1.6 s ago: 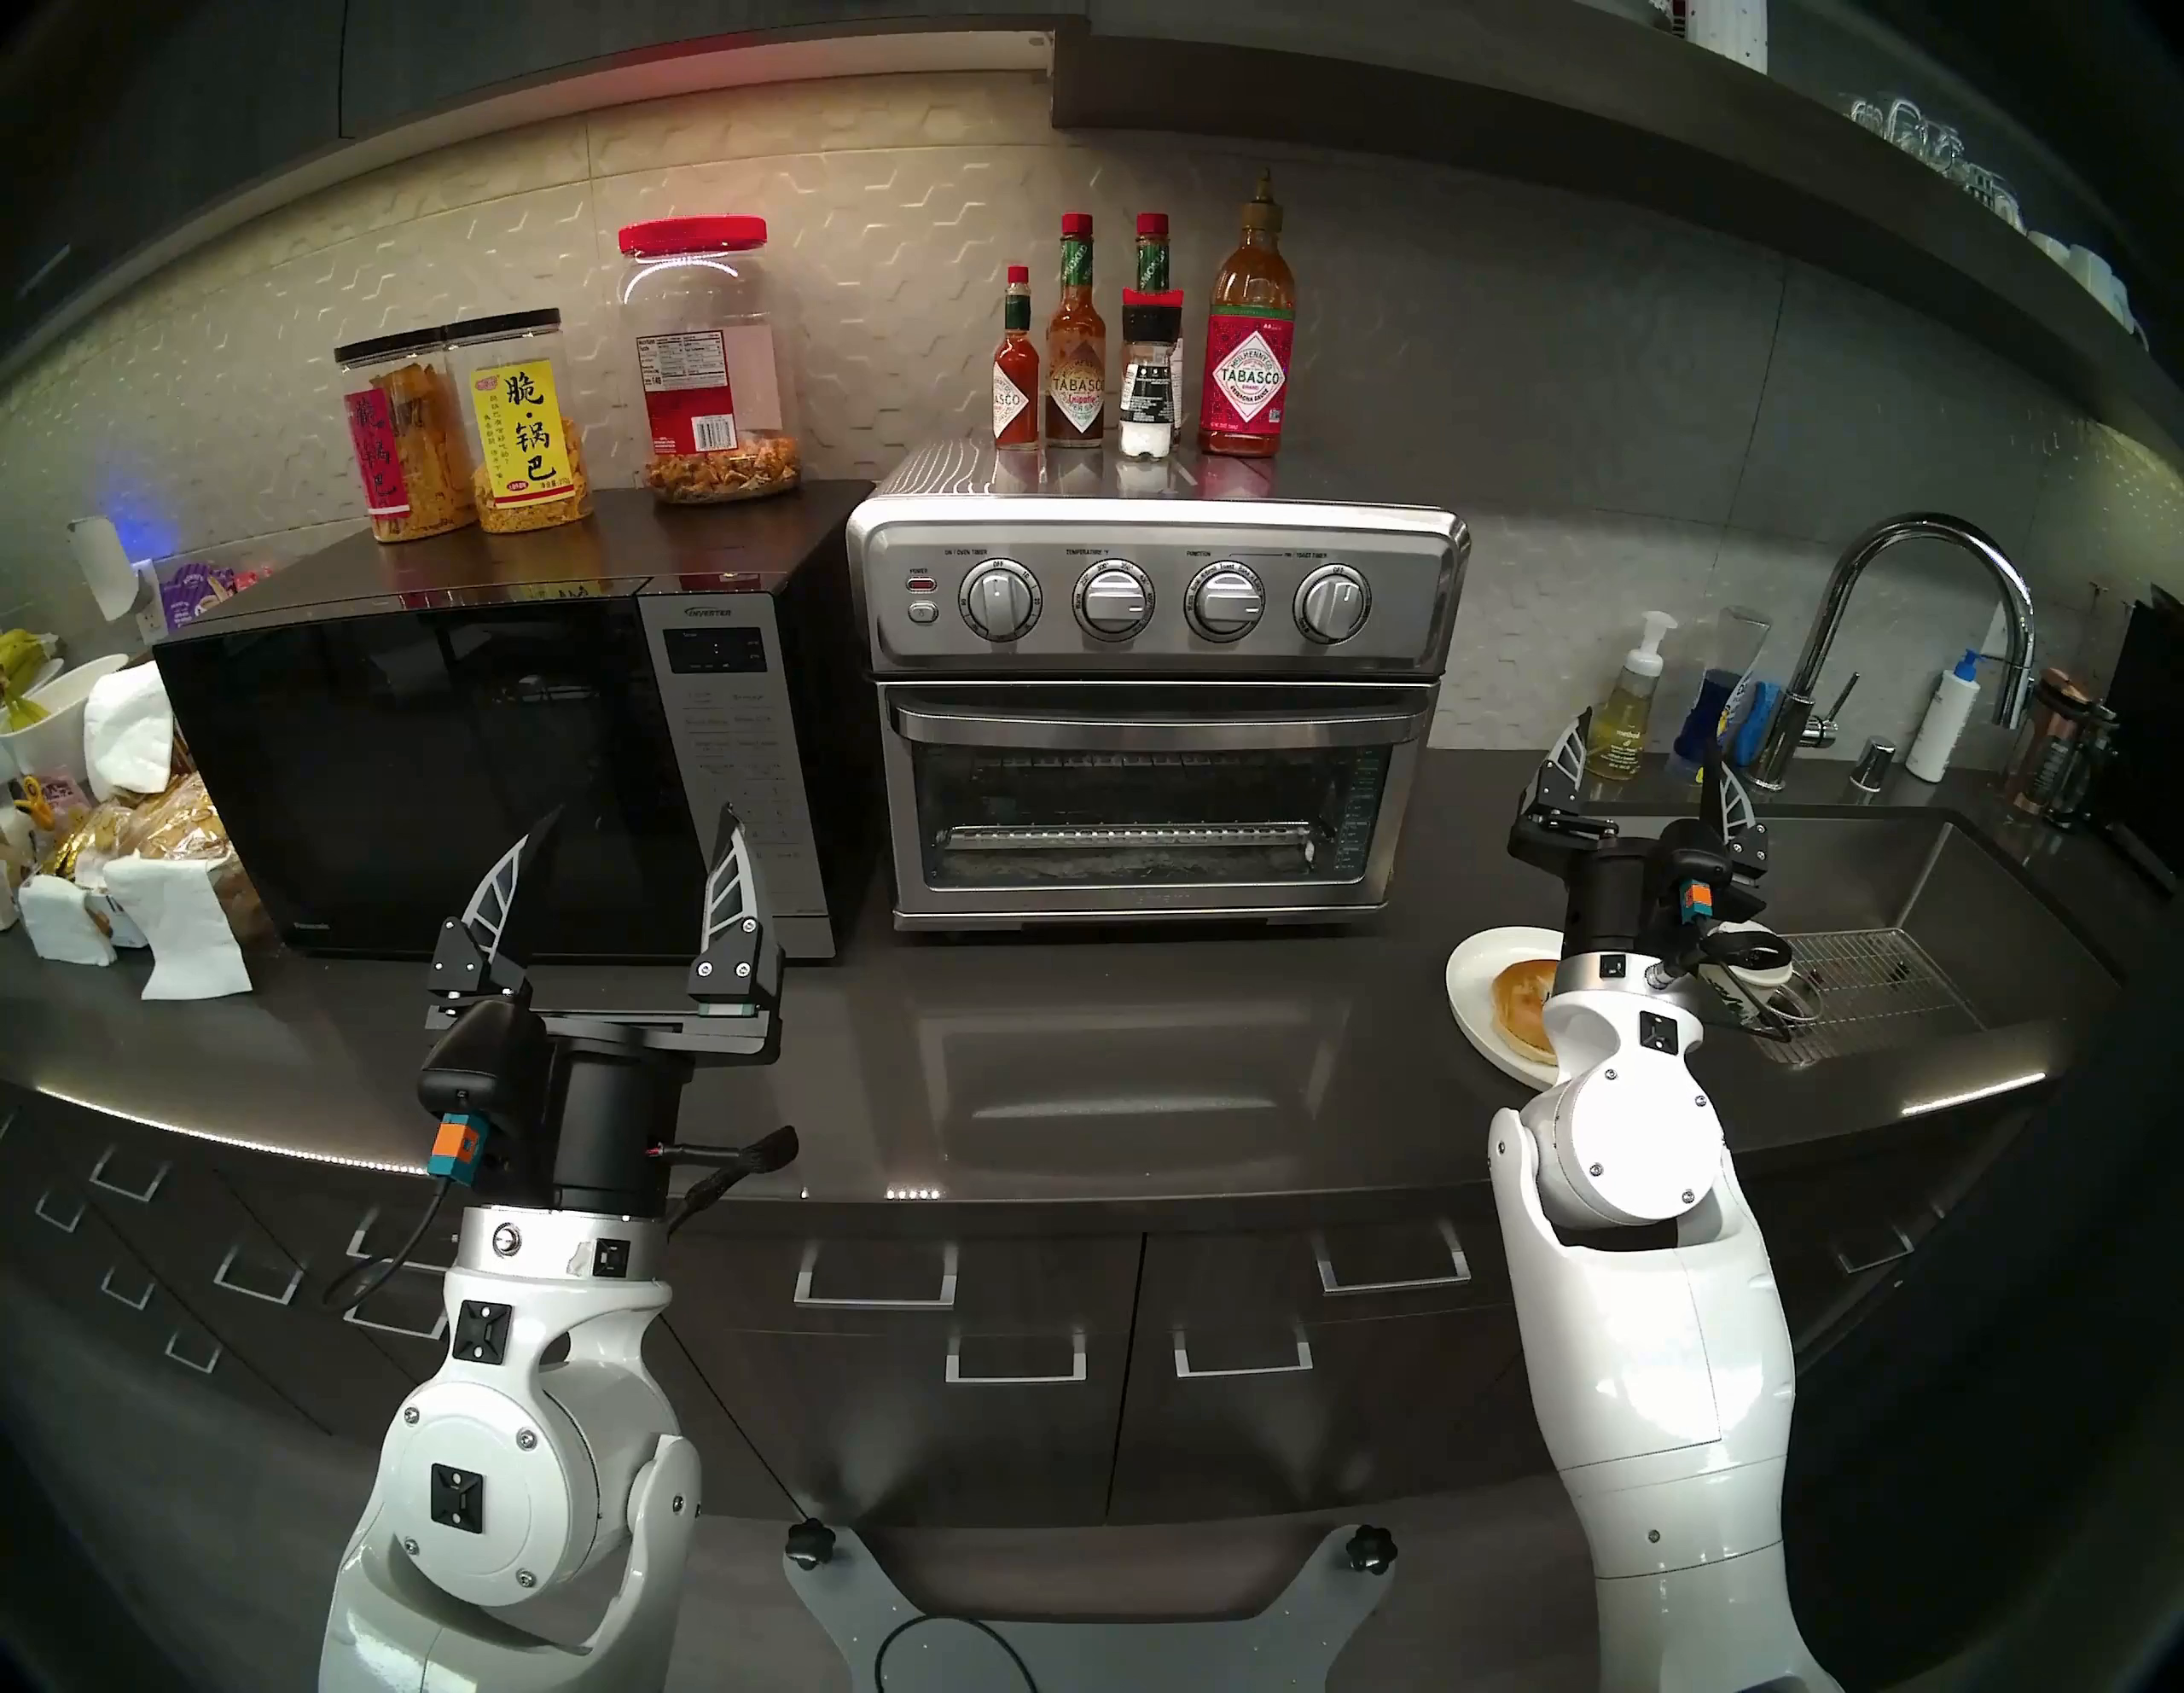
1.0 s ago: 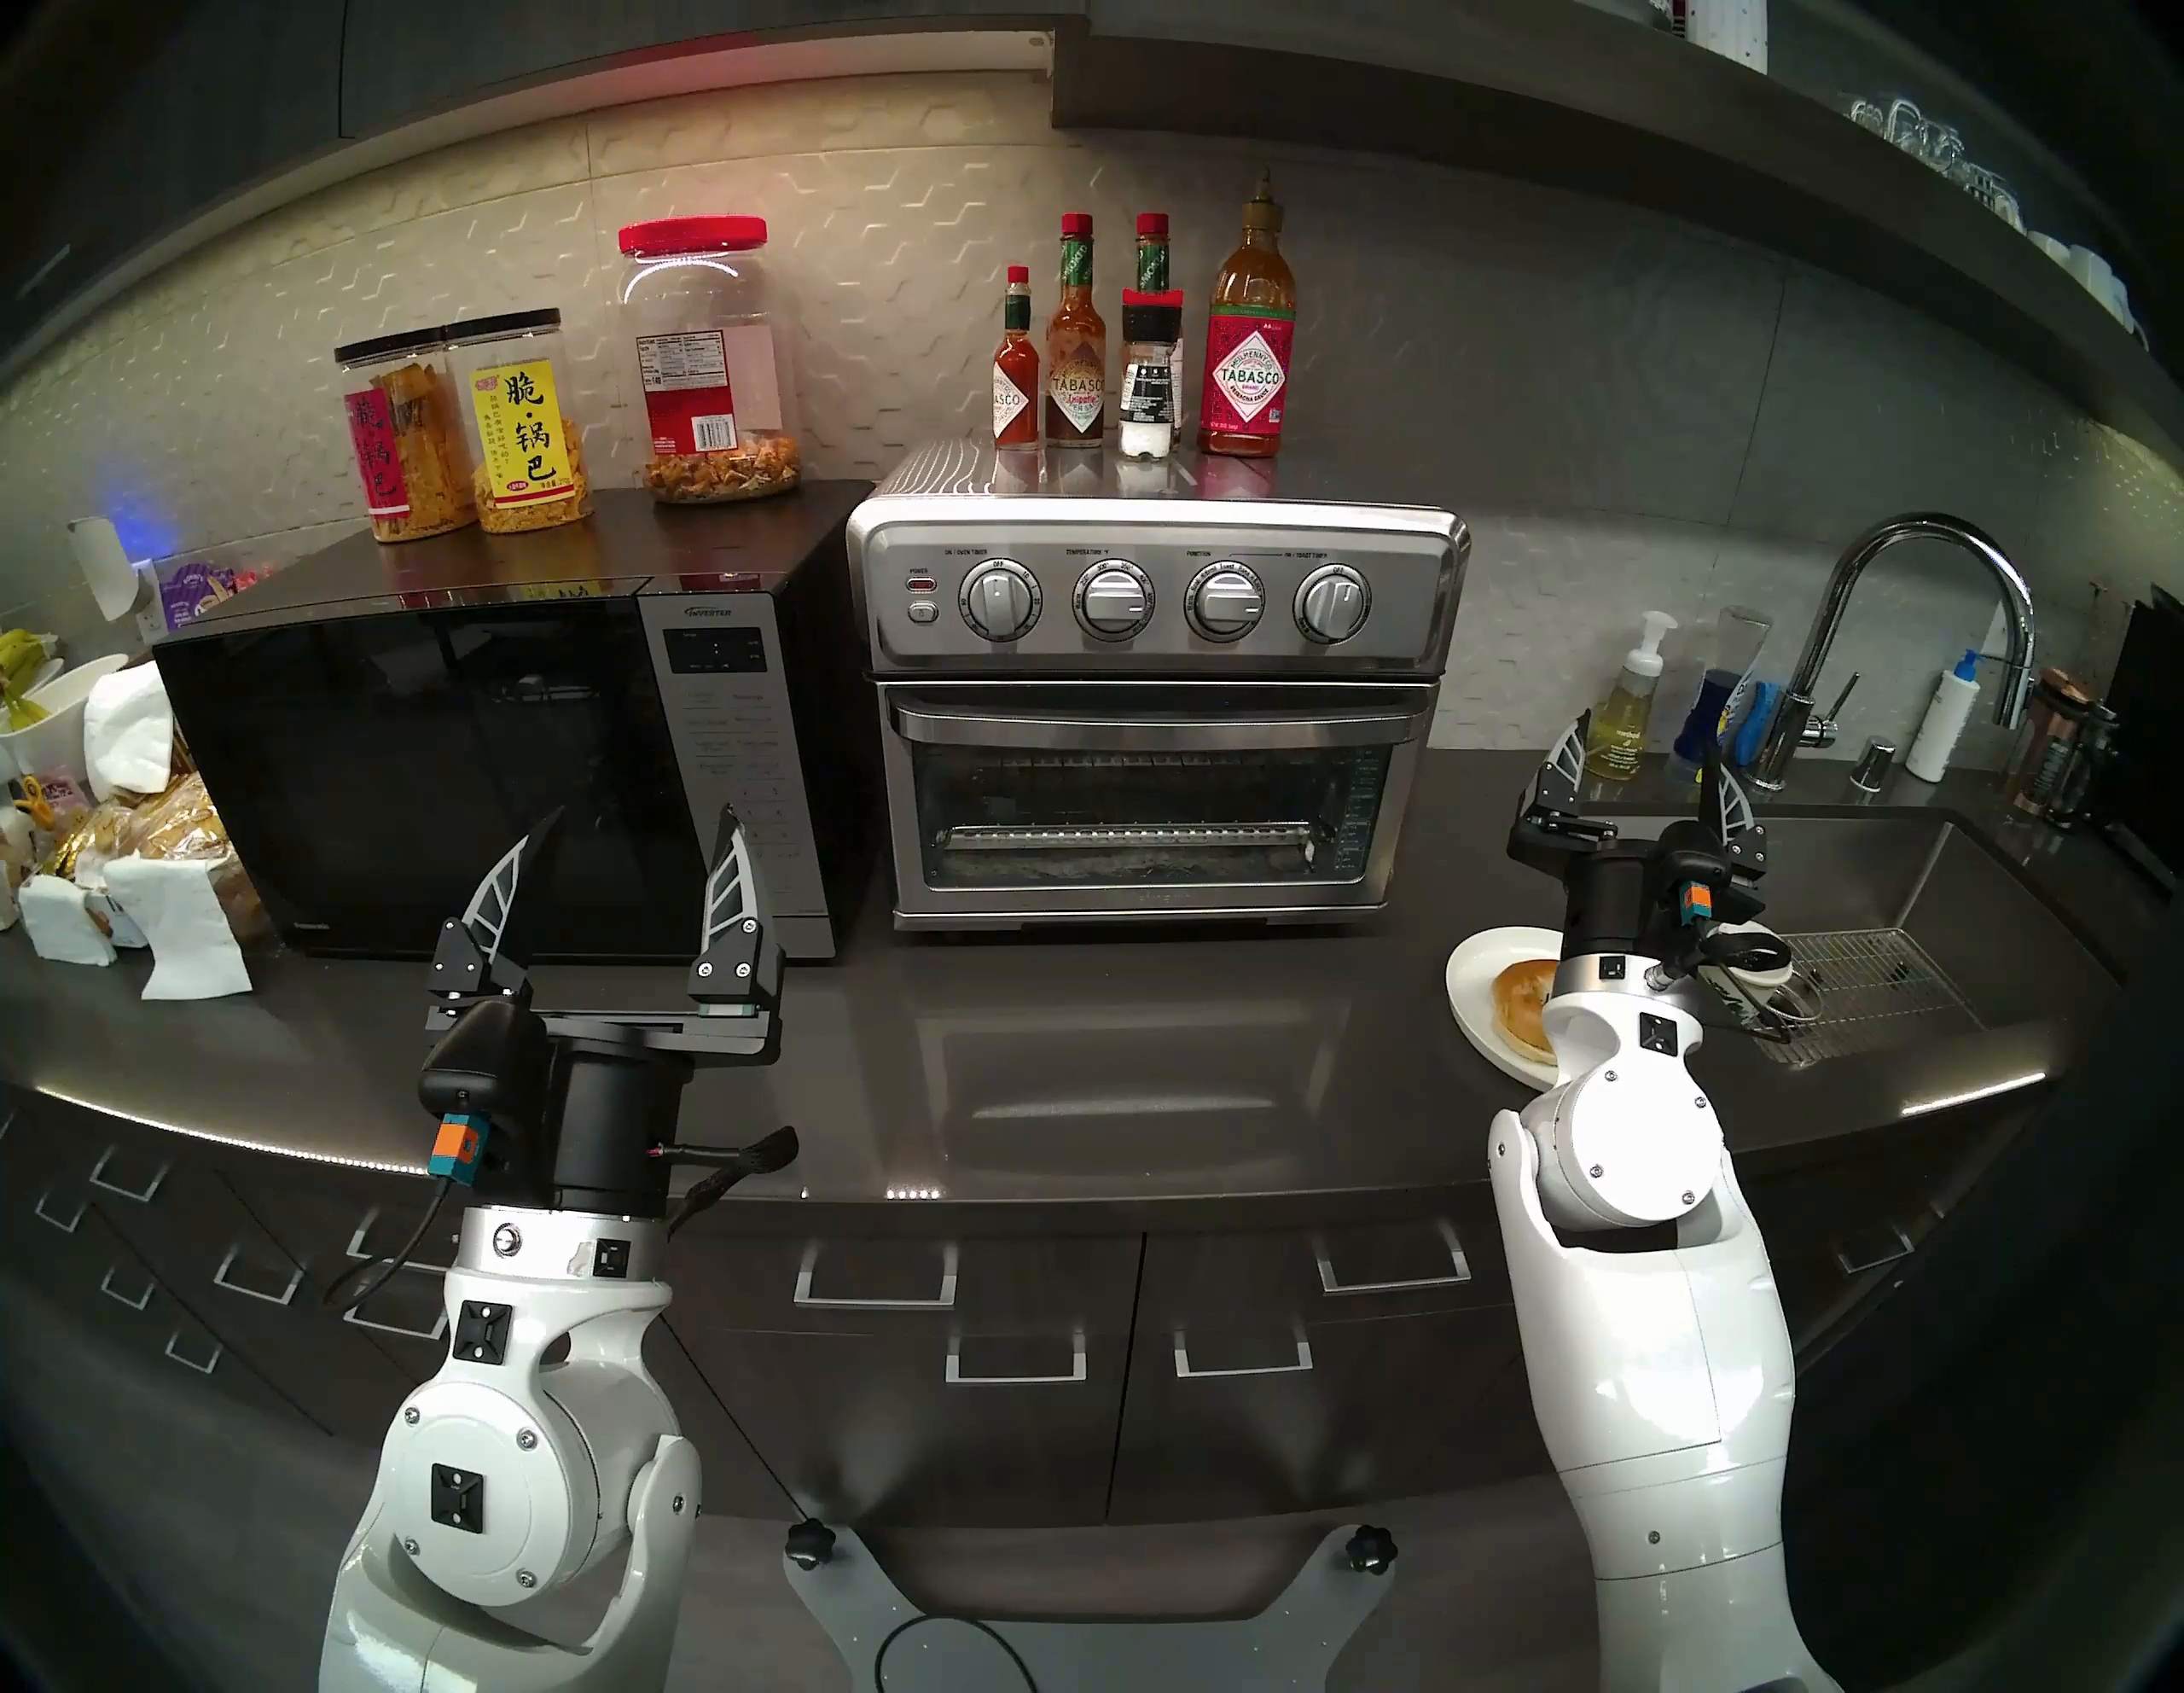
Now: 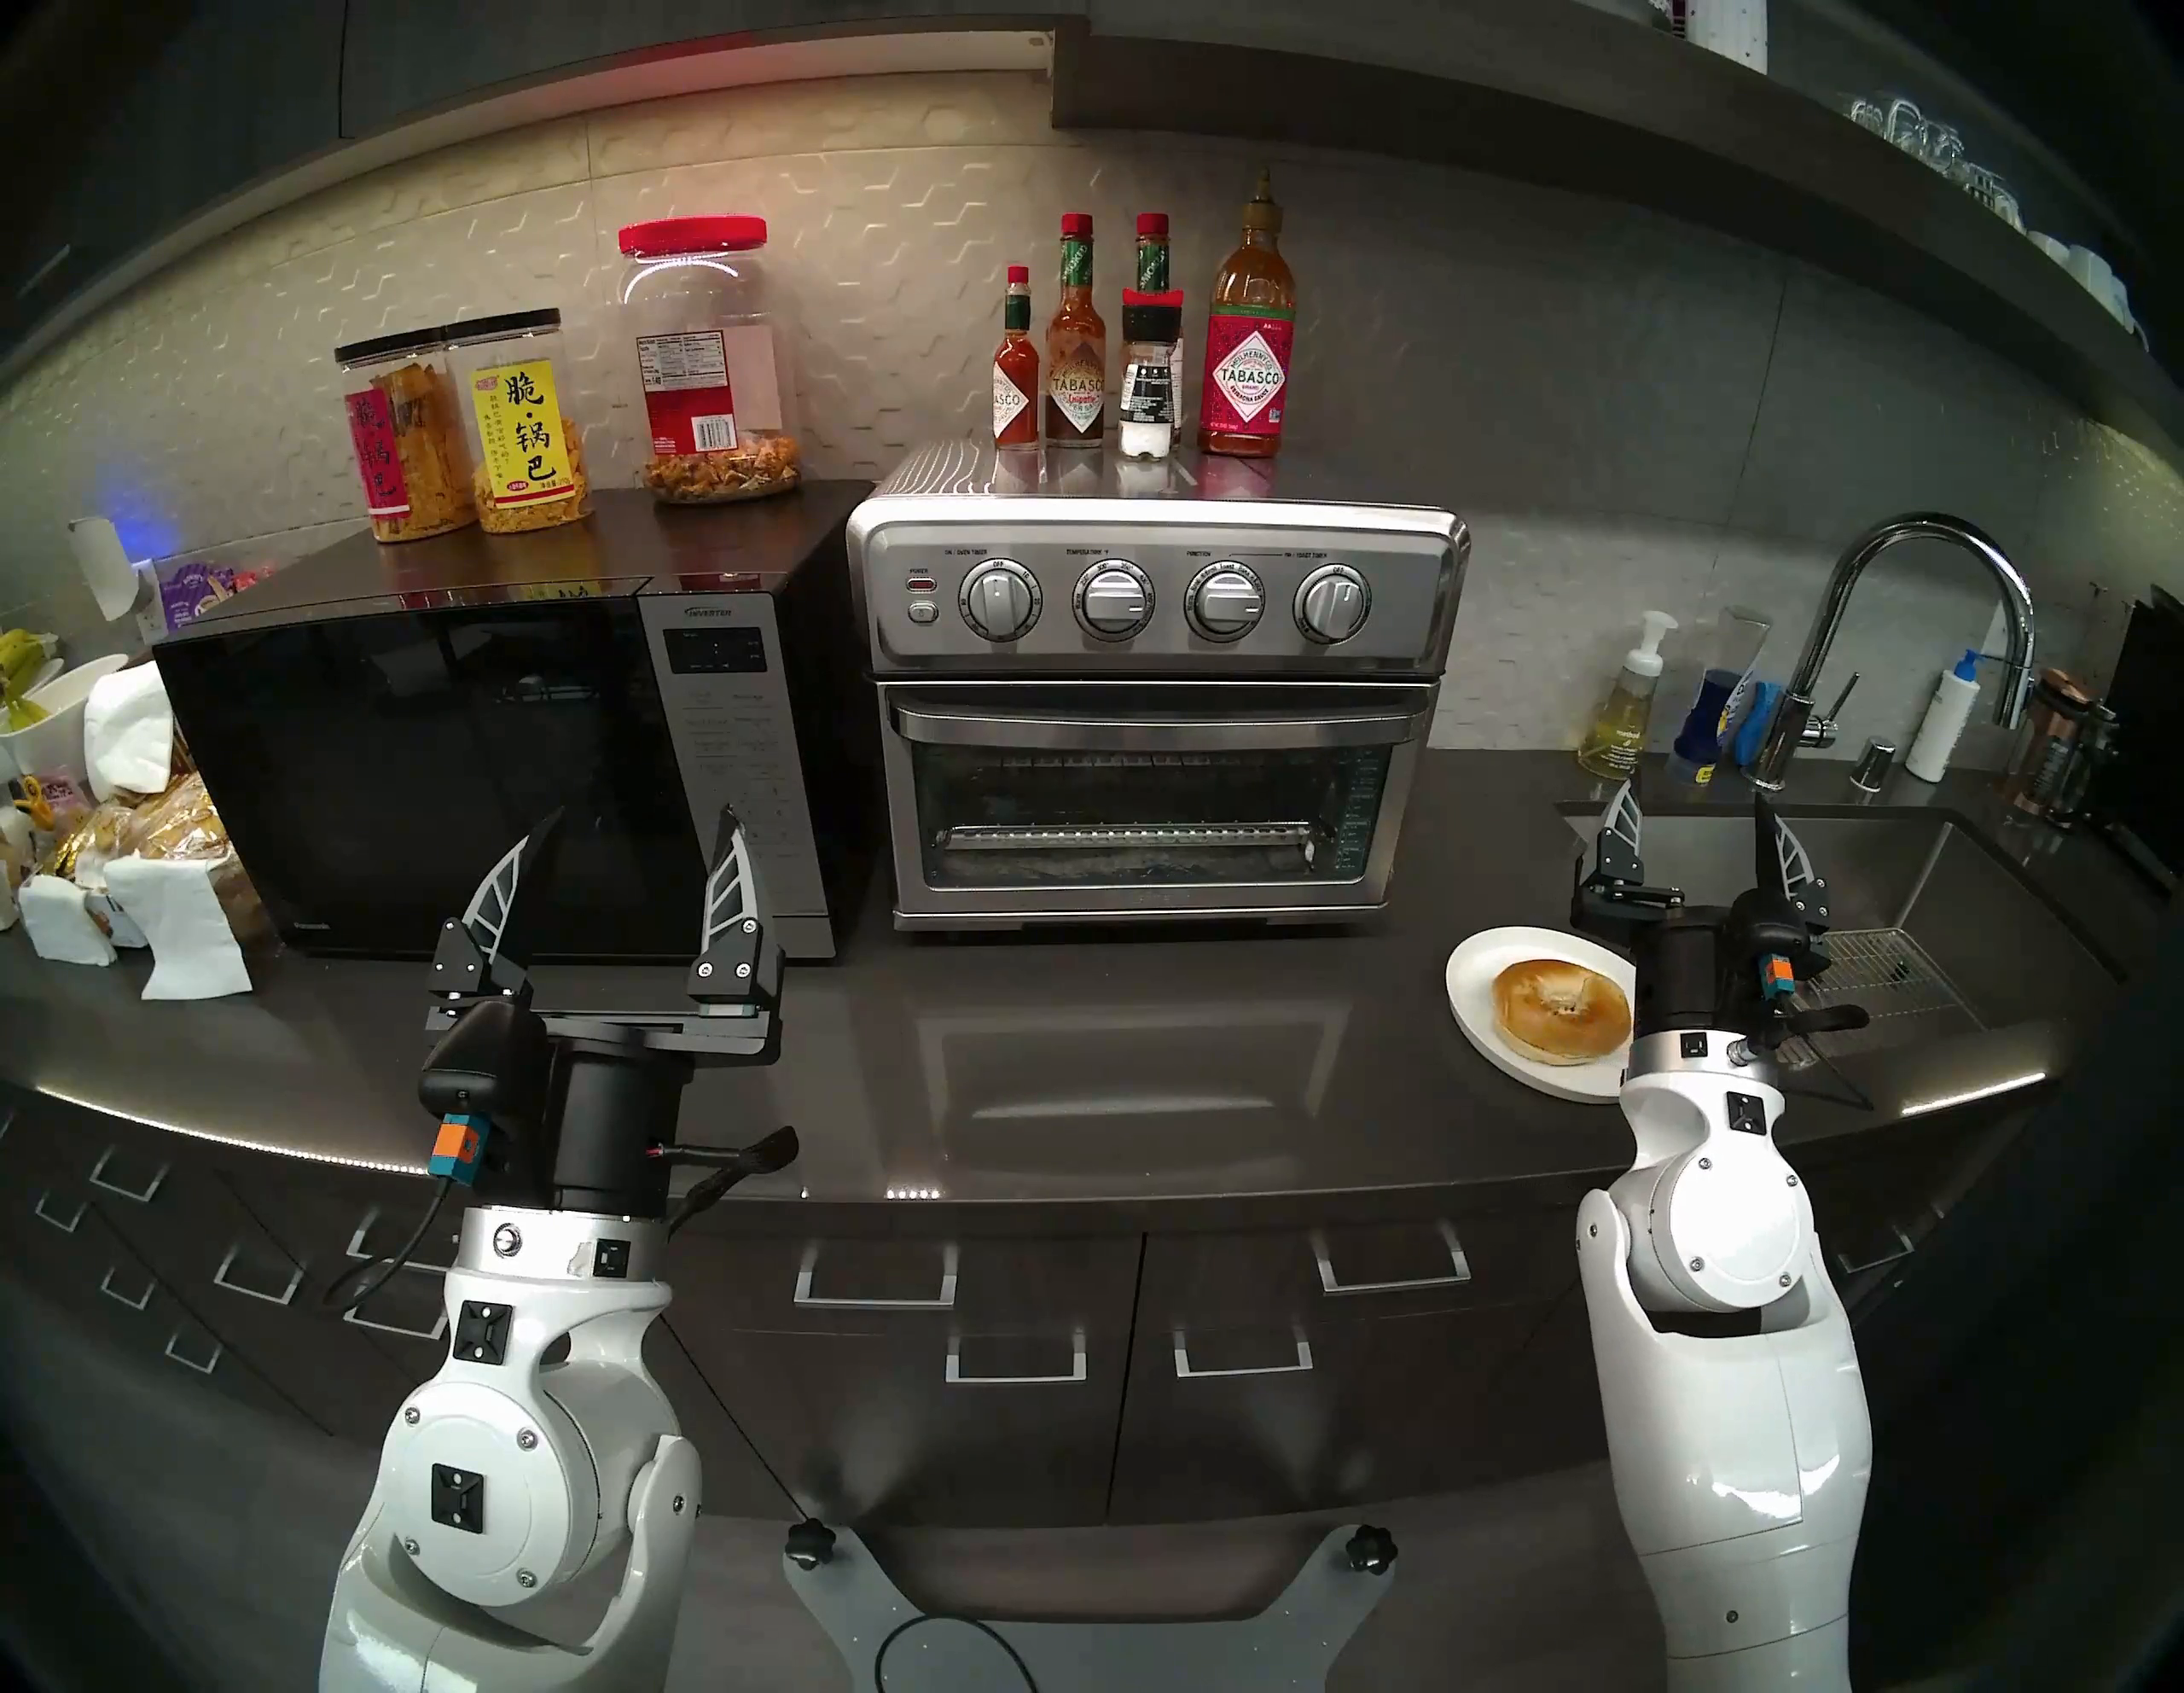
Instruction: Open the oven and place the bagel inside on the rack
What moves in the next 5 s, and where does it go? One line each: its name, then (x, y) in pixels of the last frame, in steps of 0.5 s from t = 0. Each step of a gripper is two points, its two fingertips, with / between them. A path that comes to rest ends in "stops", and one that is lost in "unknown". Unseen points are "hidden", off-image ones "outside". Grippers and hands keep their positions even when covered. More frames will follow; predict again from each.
robot's right gripper: (1755, 805)/(1634, 777) (1794, 813)/(1675, 787) (1823, 825)/(1705, 805) (1832, 814)/(1712, 801) (1842, 807)/(1727, 803) (1846, 757)/(1732, 775) (1804, 724)/(1698, 777) (1767, 648)/(1675, 737) (1733, 591)/(1668, 707) (1733, 659)/(1688, 775) (1737, 661)/(1687, 783)

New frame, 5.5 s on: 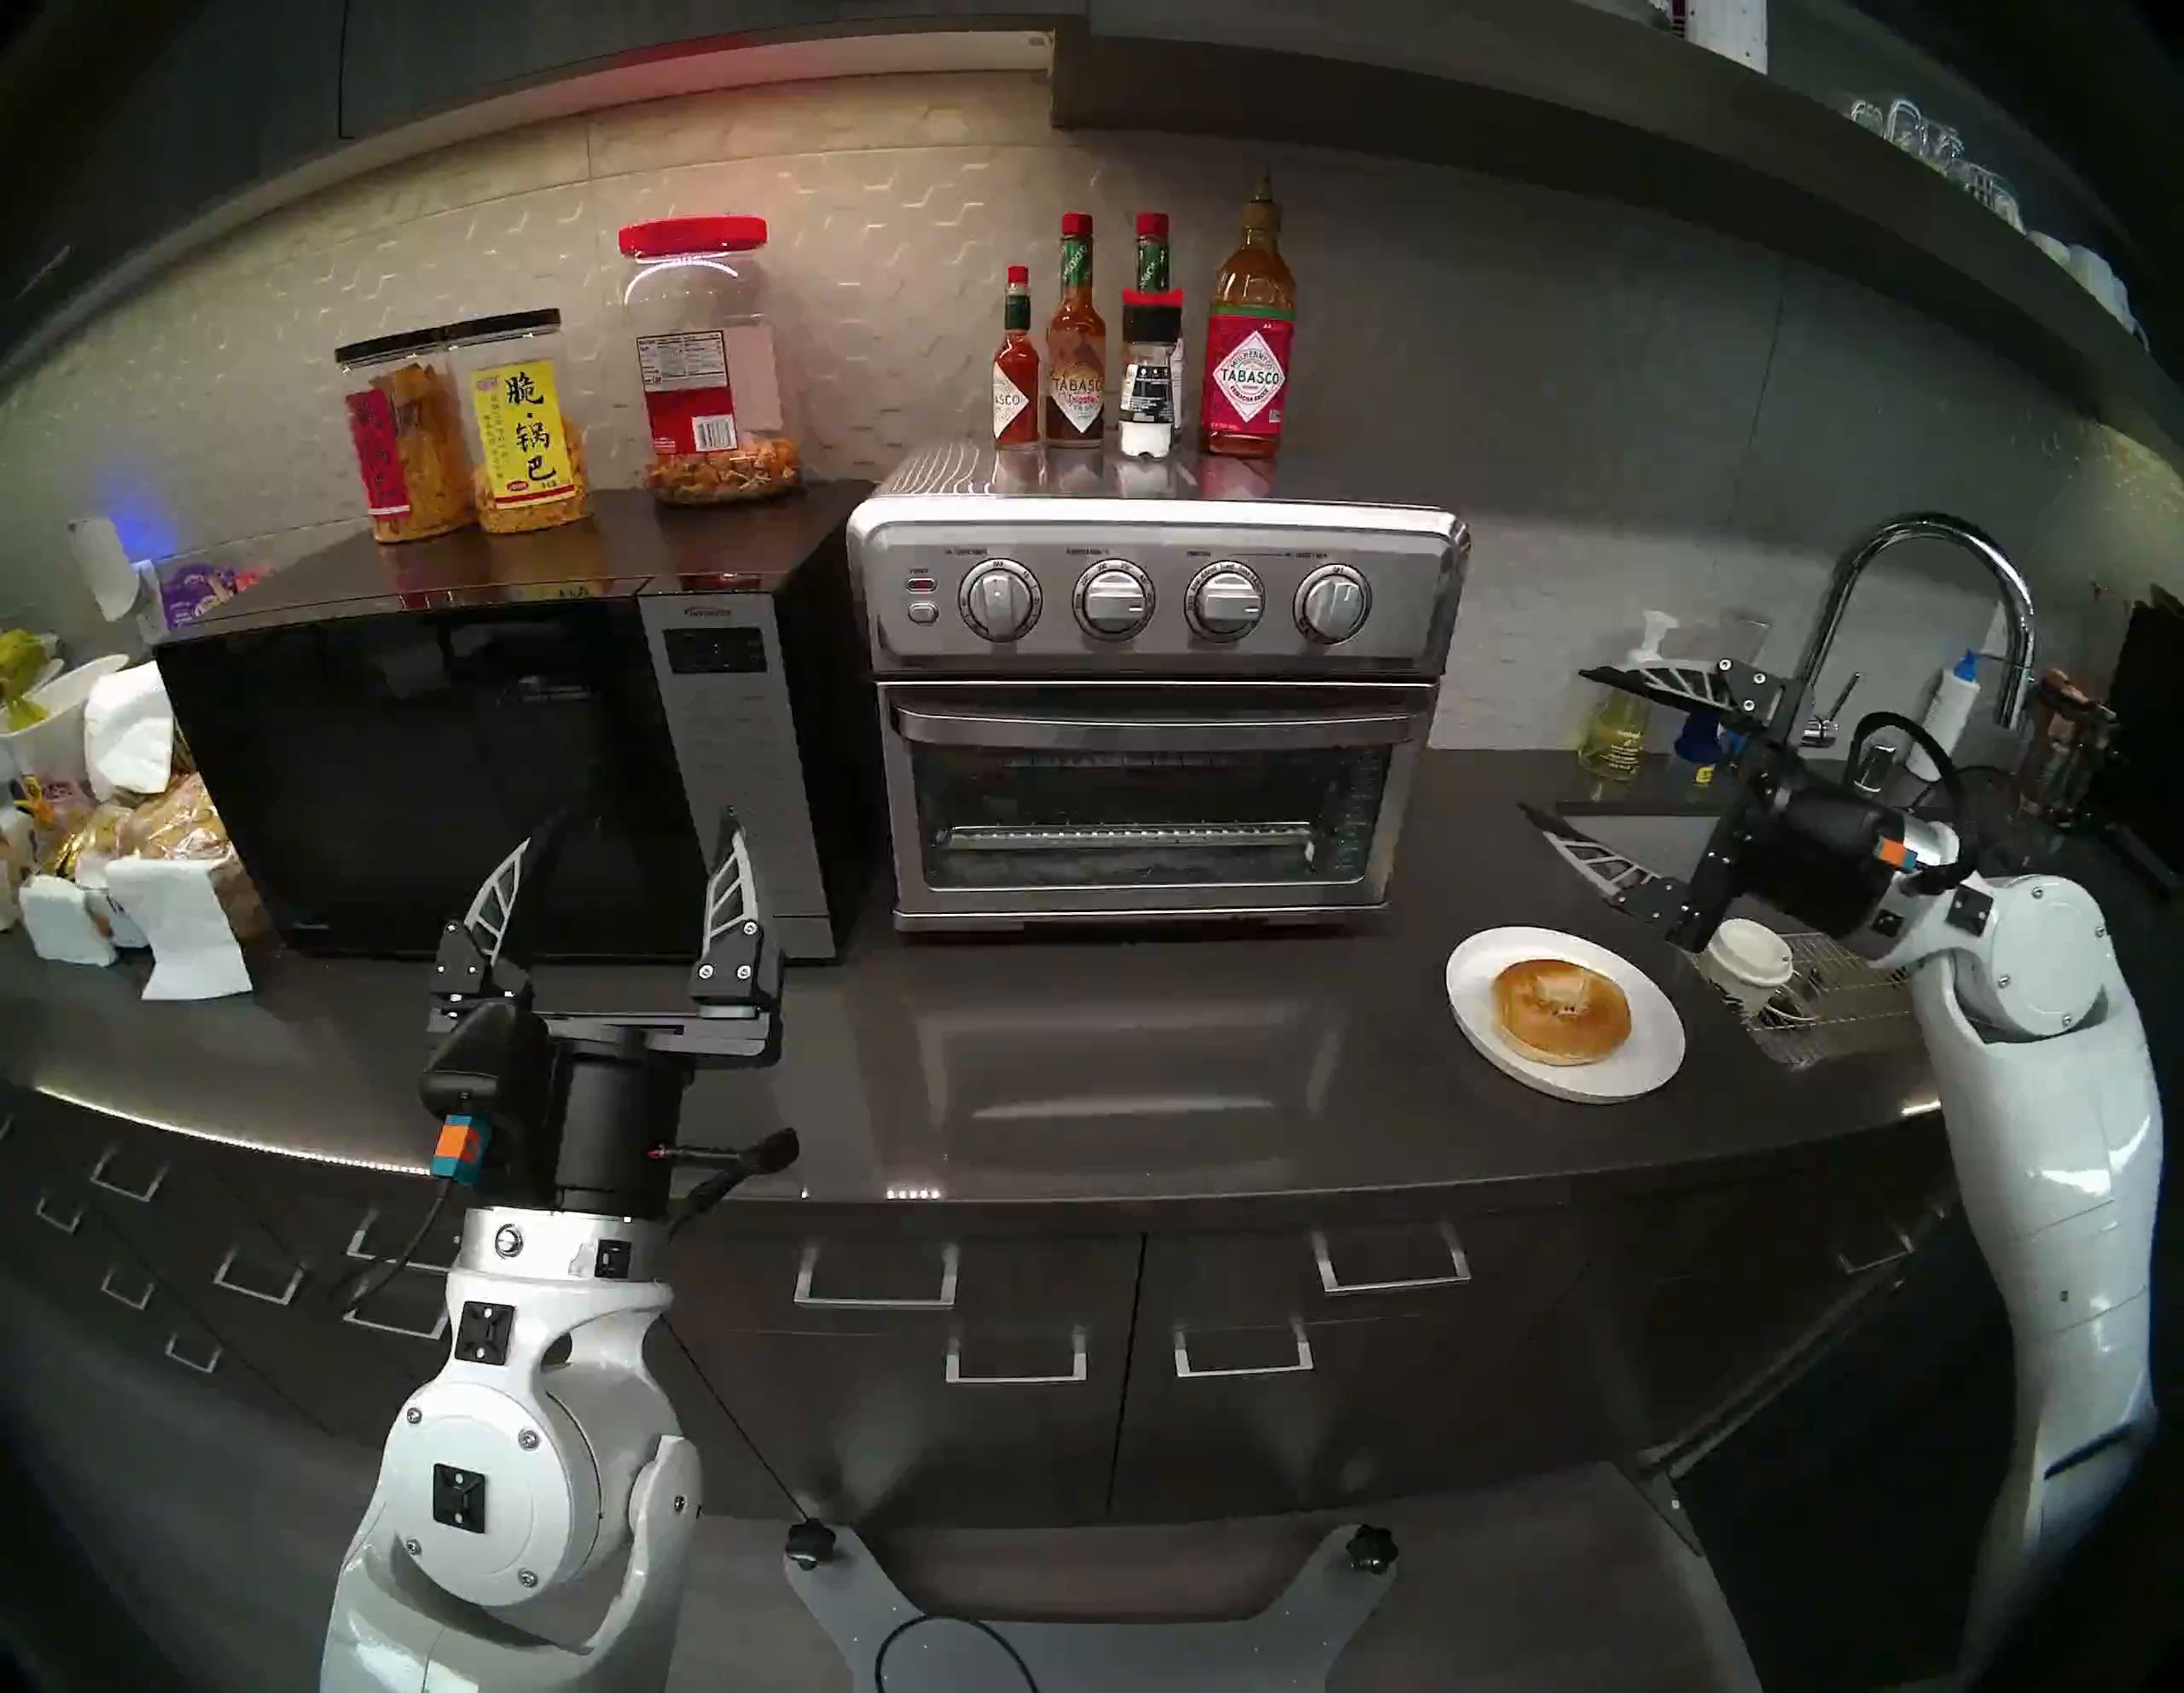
toaster oven door: (1150, 802) (1150, 802) (1150, 802) (1150, 802) (1150, 802) (1150, 802) (1150, 803) (1150, 808) (1149, 816) (1143, 838) (1126, 870)
robot's right gripper: (1602, 677)/(1541, 807) (1475, 700)/(1406, 824) (1447, 687)/(1372, 799) (1392, 631)/(1329, 753) (1327, 667)/(1289, 786) (1328, 641)/(1287, 753) (1311, 675)/(1297, 718) (1317, 699)/(1304, 735) (1326, 738)/(1311, 773) (1325, 789)/(1310, 824) (1301, 856)/(1285, 891)

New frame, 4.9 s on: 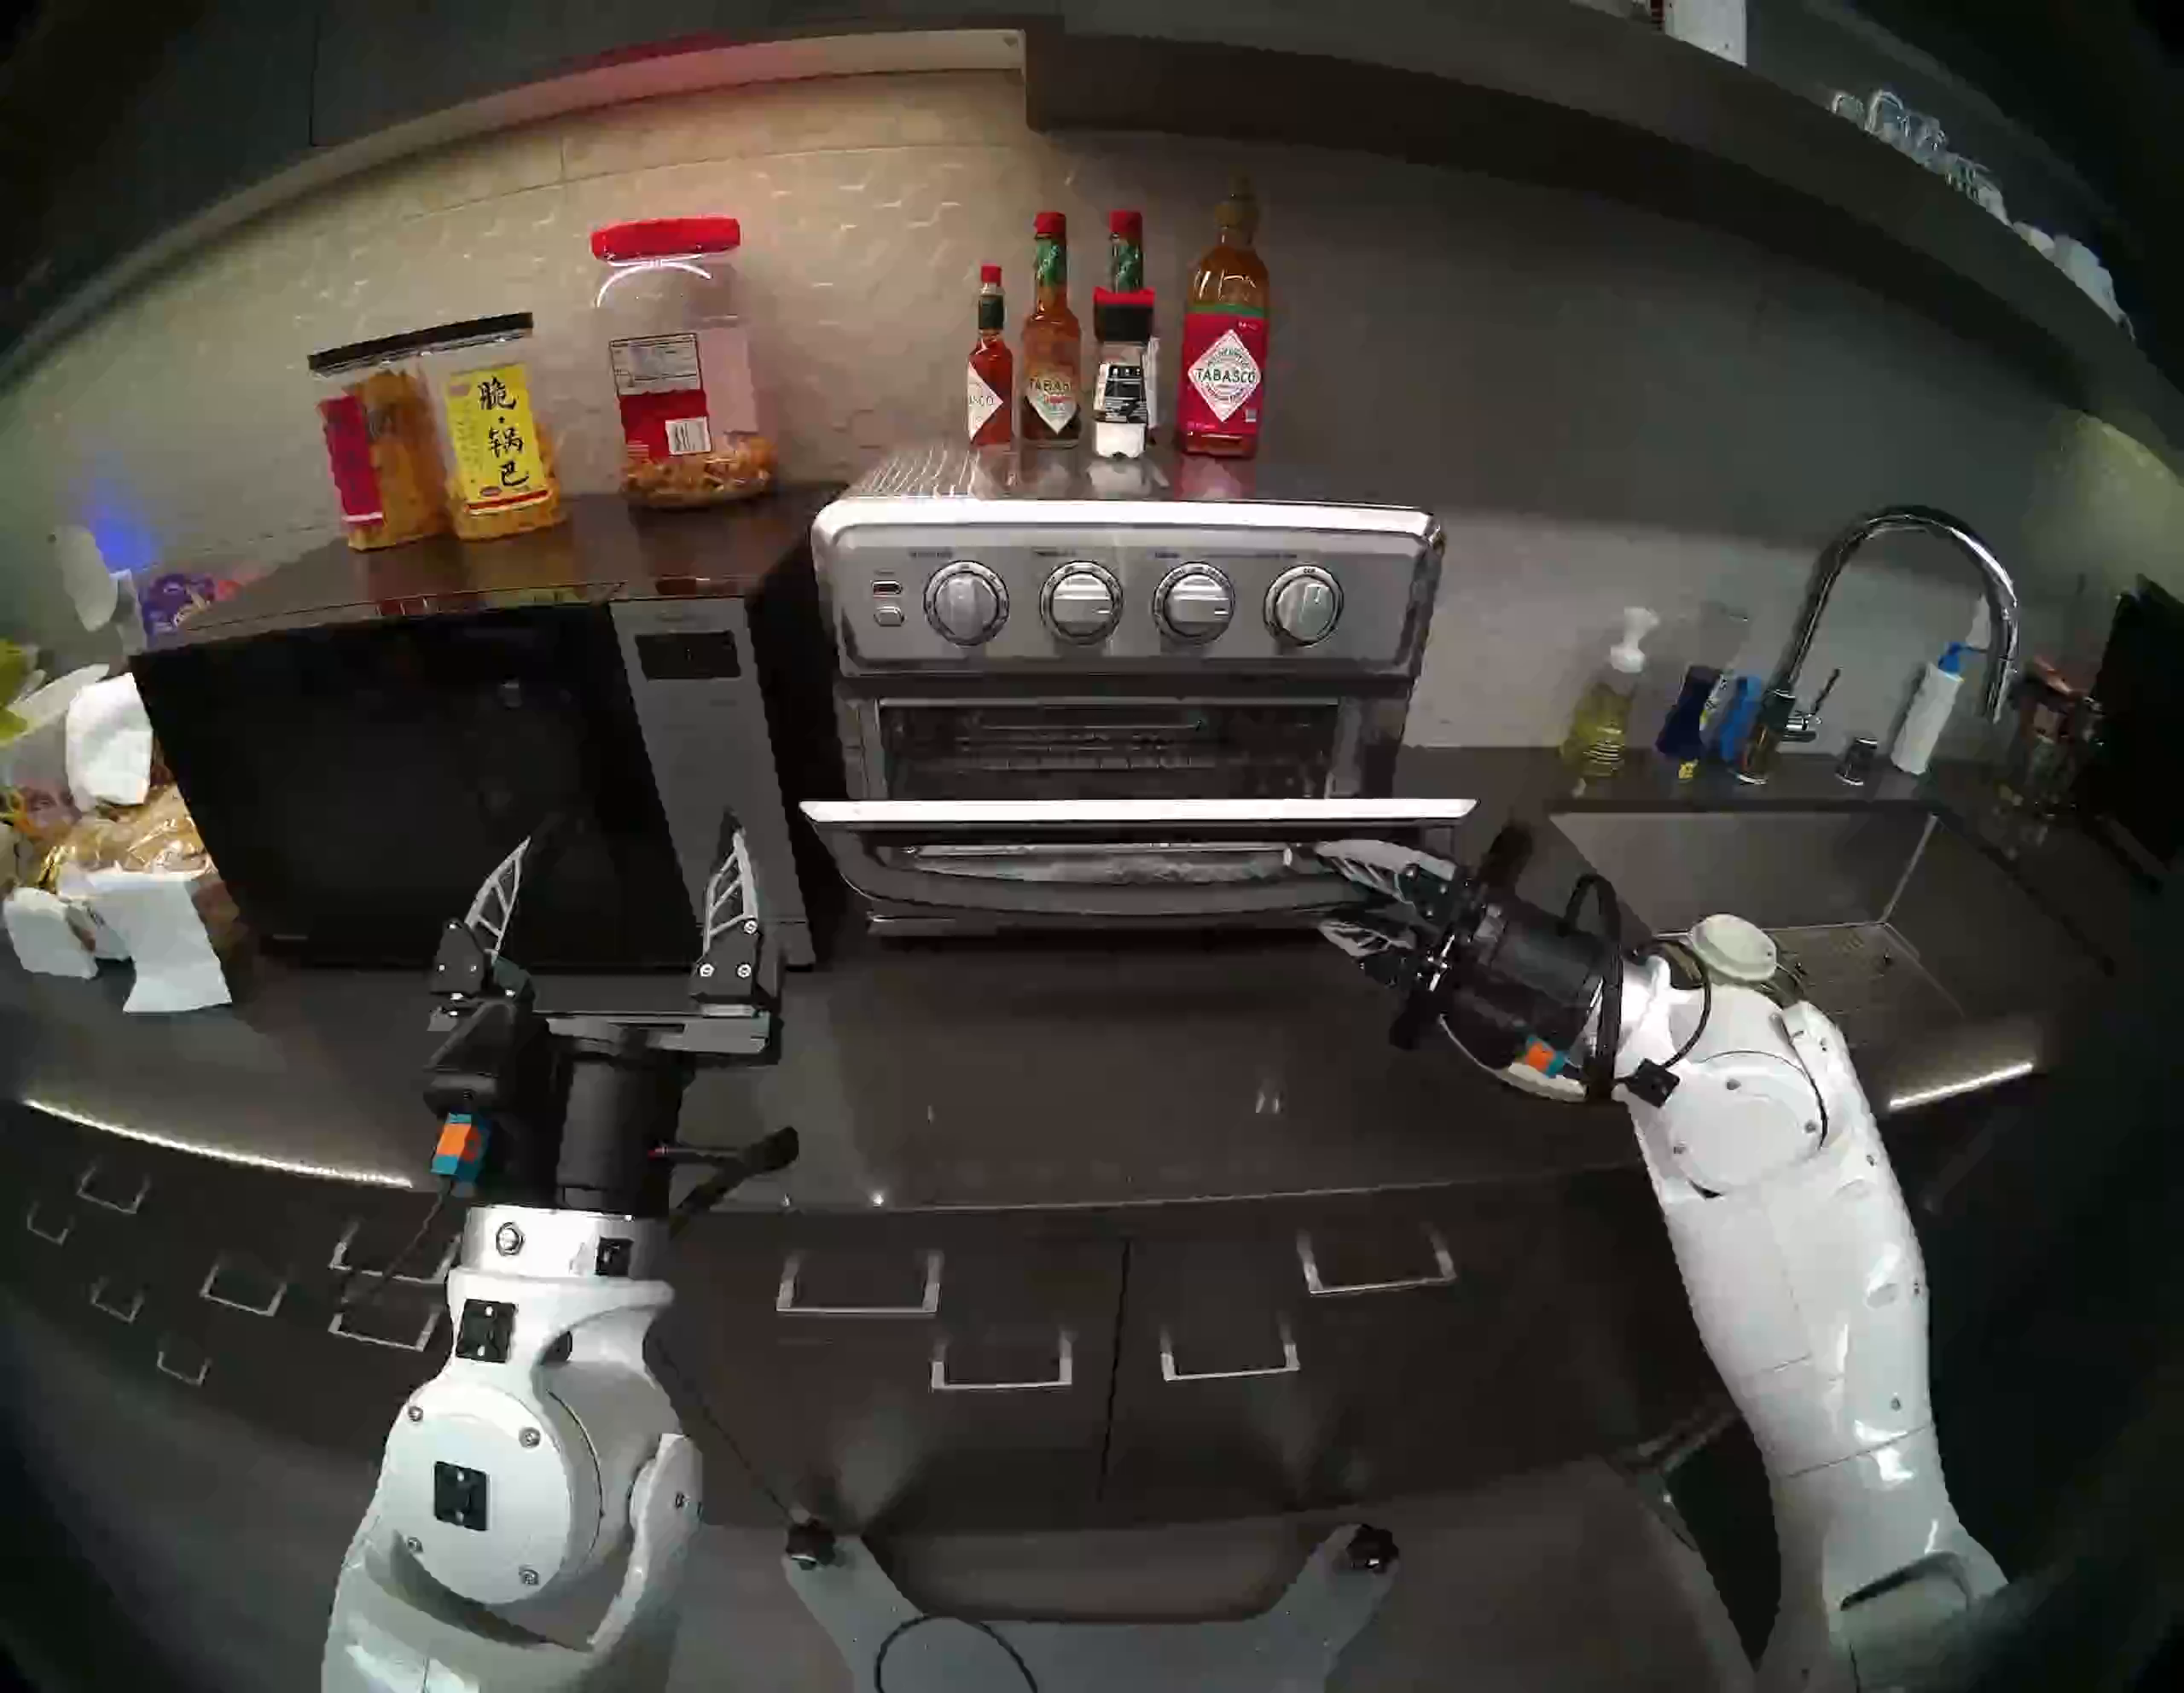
toaster oven door: (1130, 860) (1113, 911) (1110, 948) (1106, 969) (1106, 989) stops
robot's right gripper: (1307, 839)/(1292, 874) (1279, 940)/(1266, 973) (1258, 1044)/(1250, 1071) (1248, 1124)/(1247, 1128) (1375, 1120)/(1372, 1124) (1577, 1040)/(1573, 1045) (1662, 919)/(1658, 923) (1718, 751)/(1651, 840) (1719, 711)/(1662, 840) (1677, 738)/(1647, 880) (1668, 762)/(1662, 913)

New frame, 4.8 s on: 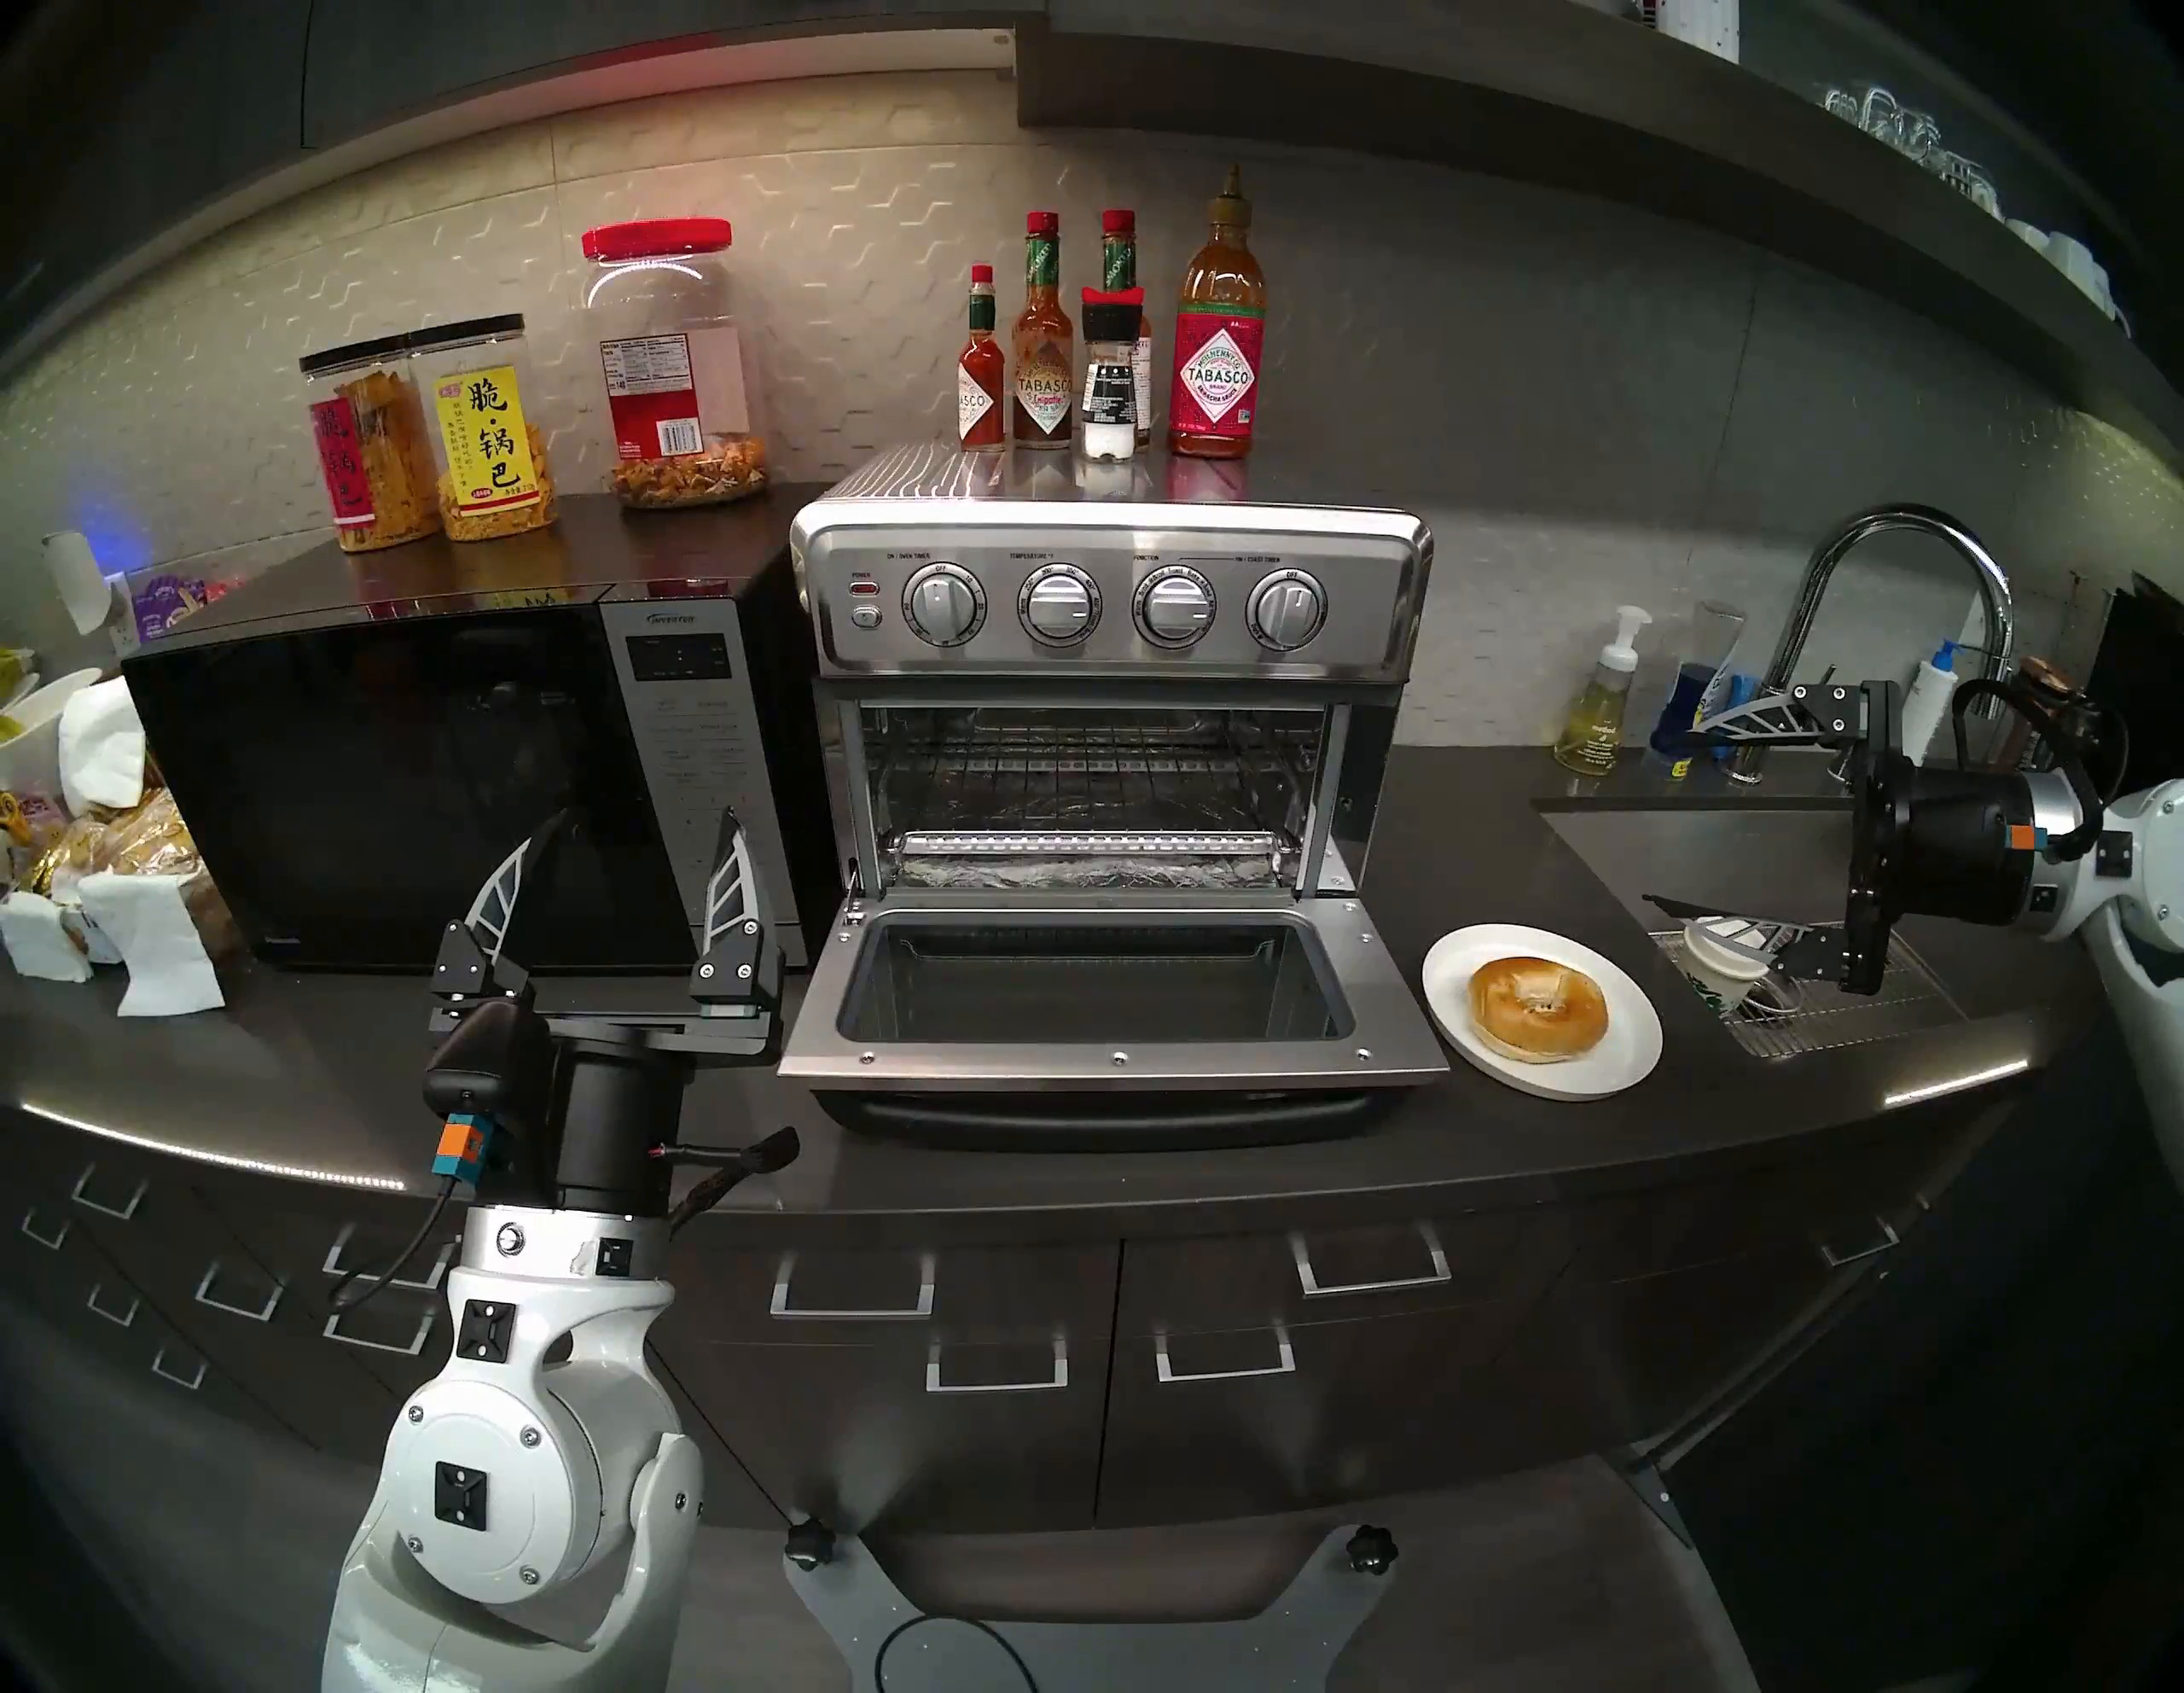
robot's right gripper: (1673, 751)/(1660, 901) (1617, 836)/(1625, 978) (1606, 862)/(1626, 994) (1578, 902)/(1607, 1029) (1569, 914)/(1595, 1034) (1587, 923)/(1622, 1036) (1580, 915)/(1630, 1025) (1538, 925)/(1588, 1029) (1541, 934)/(1594, 1032) (1580, 950)/(1636, 1048) (1574, 982)/(1635, 1078)

